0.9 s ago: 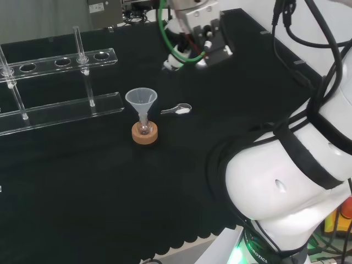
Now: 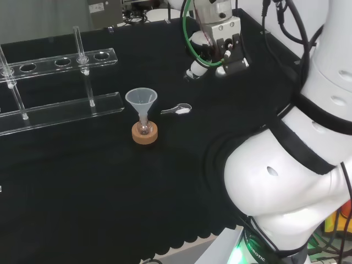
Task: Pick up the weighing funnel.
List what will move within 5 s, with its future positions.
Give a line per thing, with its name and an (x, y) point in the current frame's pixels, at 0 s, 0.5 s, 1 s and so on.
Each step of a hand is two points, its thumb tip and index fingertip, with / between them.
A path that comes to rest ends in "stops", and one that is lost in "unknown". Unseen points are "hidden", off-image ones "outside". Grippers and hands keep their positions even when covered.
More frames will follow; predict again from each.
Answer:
five-fingered robot hand: (186, 78)/(216, 76) (187, 89)/(215, 86) (187, 99)/(213, 96) (182, 108)/(209, 104) (181, 112)/(206, 108) (180, 115)/(205, 111) (180, 117)/(204, 112) (180, 118)/(204, 113) stops

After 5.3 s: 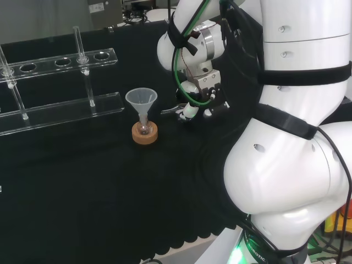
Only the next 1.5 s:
five-fingered robot hand: (181, 120)/(203, 116) (180, 120)/(197, 114) (180, 119)/(195, 113) (181, 117)/(195, 111)

